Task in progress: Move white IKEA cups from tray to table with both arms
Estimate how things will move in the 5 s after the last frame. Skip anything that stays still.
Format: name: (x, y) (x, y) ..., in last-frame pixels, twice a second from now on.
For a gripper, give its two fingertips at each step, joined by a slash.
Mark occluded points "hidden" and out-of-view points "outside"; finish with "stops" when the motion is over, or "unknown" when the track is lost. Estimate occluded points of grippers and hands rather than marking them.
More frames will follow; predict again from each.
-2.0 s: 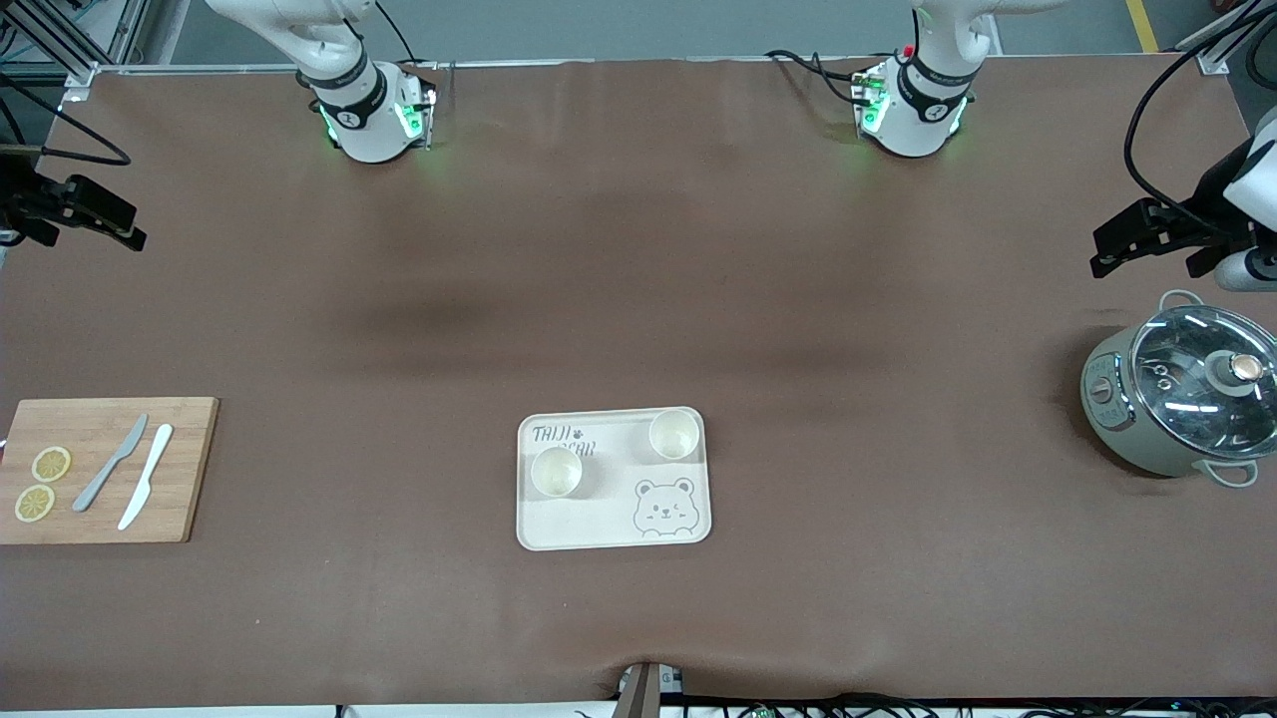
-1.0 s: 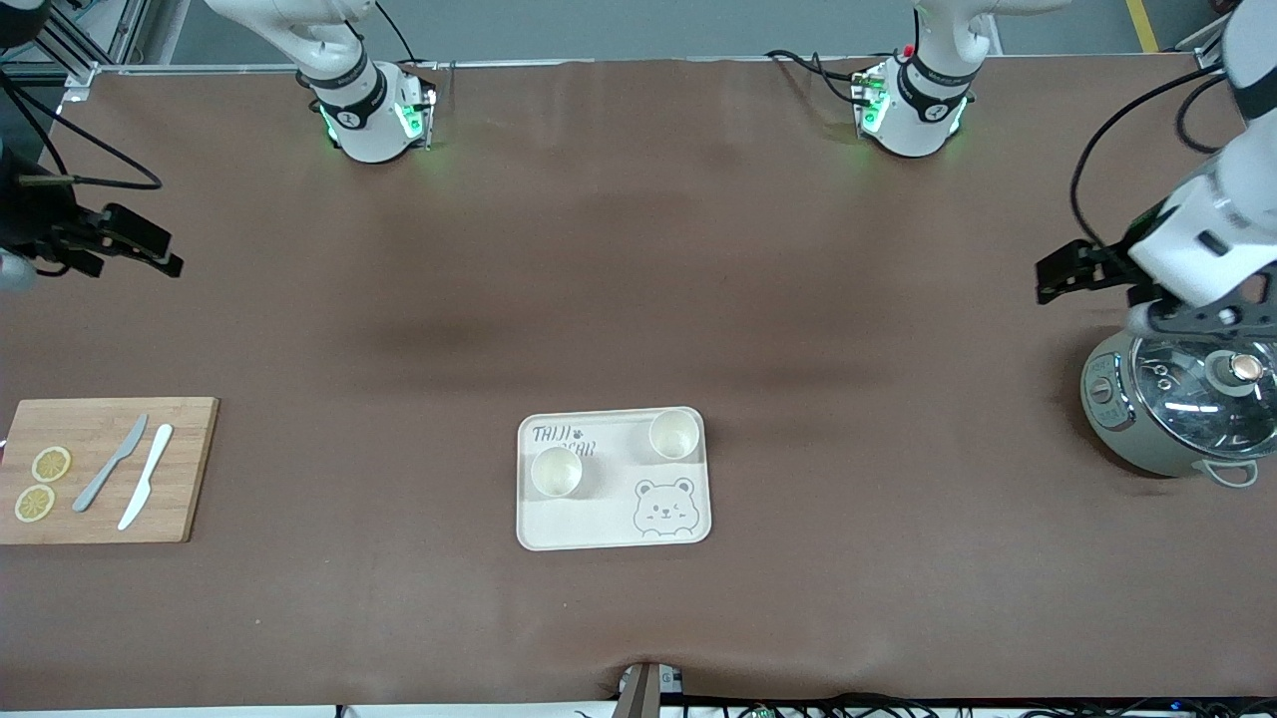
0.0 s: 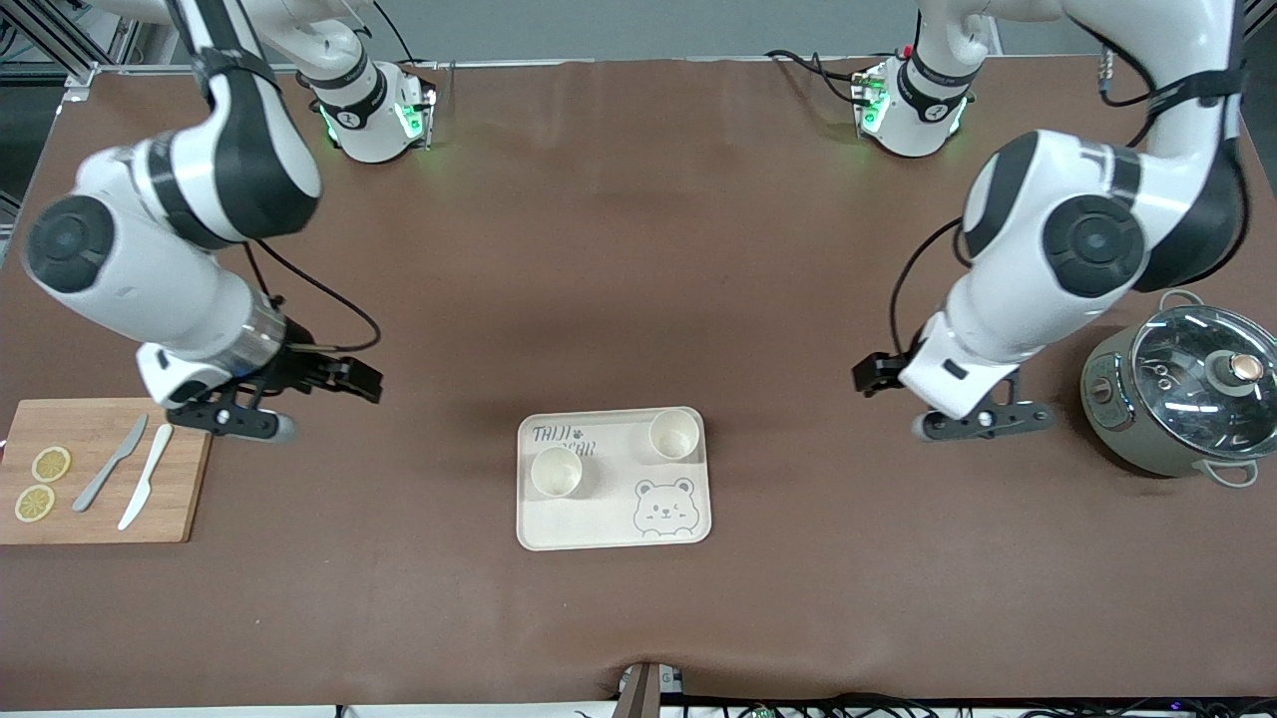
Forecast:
white cup: (672, 433) (672, 433) (672, 433) (672, 433) (672, 433) (672, 433) (673, 433) (680, 437) (694, 452) (774, 465) (836, 472)
robot's left gripper: (871, 390)/(941, 383) (796, 420)/(858, 407) (722, 435)/(780, 425) (687, 430)/(742, 423) (683, 432)/(735, 425) (674, 428)/(727, 422) (687, 428)/(705, 426) (694, 429)/(696, 429) (709, 453)/(711, 452) (796, 465)/(798, 465) (878, 481)/(880, 481)
robot's right gripper: (312, 386)/(375, 395) (382, 417)/(440, 429) (459, 438)/(512, 453) (474, 449)/(526, 463) (494, 451)/(545, 463) (496, 452)/(547, 465) (499, 453)/(550, 466) (510, 456)/(560, 468) (512, 457)/(559, 468) (525, 463)/(550, 469) (537, 466)/(539, 467)

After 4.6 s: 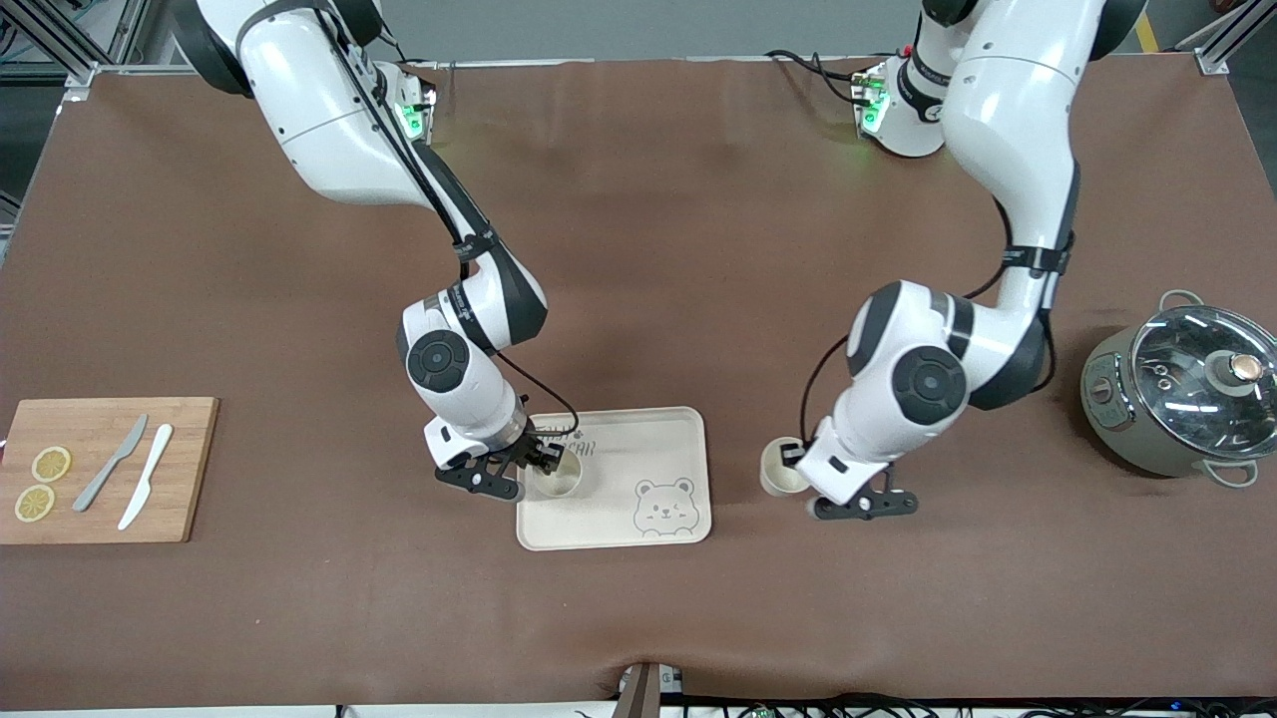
white cup: (557, 471) (546, 471) (535, 471) (509, 473) (416, 485) (330, 493) (283, 500) (283, 510) (295, 513) stops
white cup: (786, 467) (844, 473) (902, 479) (950, 485) stops
robot's left gripper: (809, 468)/(811, 468) (888, 483)/(890, 483) (955, 490)/(957, 490) (972, 490)/(974, 490) (966, 490)/(984, 492) (954, 493)/(1010, 499) (981, 485)/(1043, 493) (1022, 435)/(1092, 441) (1072, 378)/(1151, 382) (1100, 330)/(1185, 334) (1116, 283)/(1204, 287)
robot's right gripper: (526, 463)/(549, 469) (537, 466)/(539, 467) (536, 466)/(538, 467) (493, 470)/(496, 471) (374, 491)/(376, 491) (307, 498)/(309, 498) (253, 510)/(256, 509) (266, 522)/(268, 521) (277, 526)/(279, 525) (283, 524)/(285, 523) (274, 527)/(293, 520)

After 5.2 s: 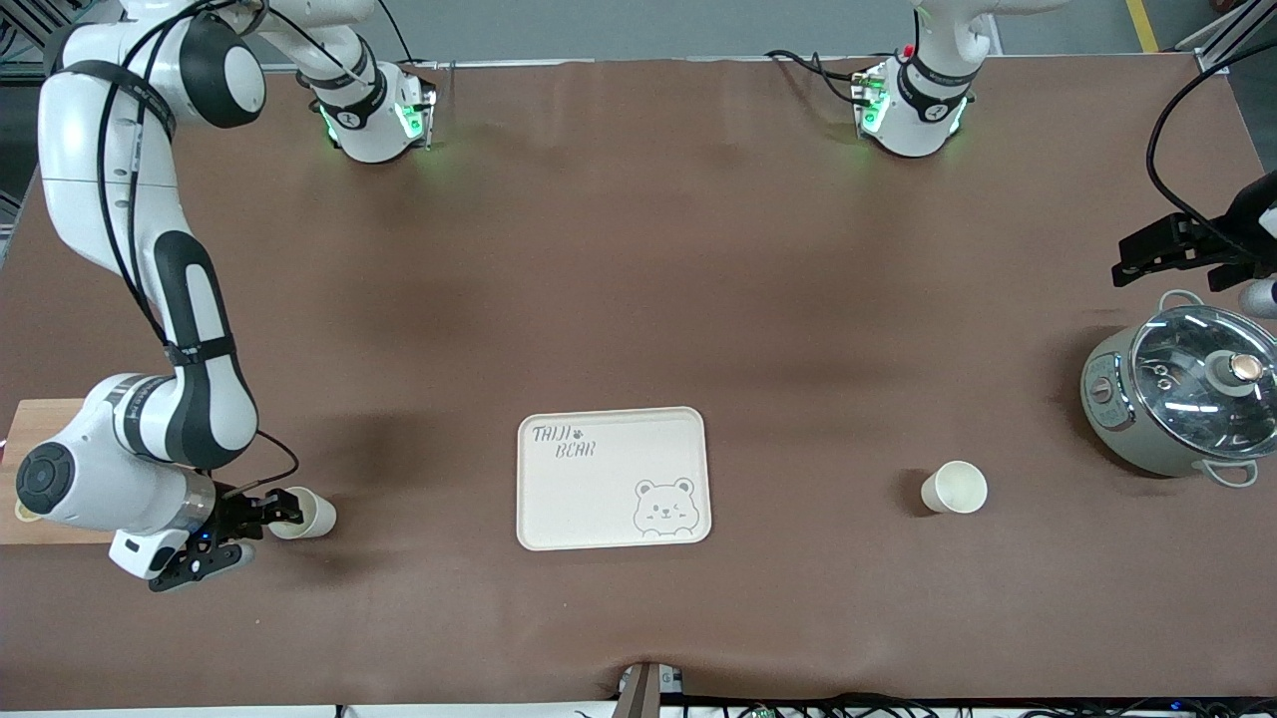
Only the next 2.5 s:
robot's right gripper: (262, 533)/(298, 519) (244, 521)/(297, 501) (185, 461)/(245, 445) (44, 355)/(126, 346) (64, 331)/(141, 328) (61, 309)/(139, 306)

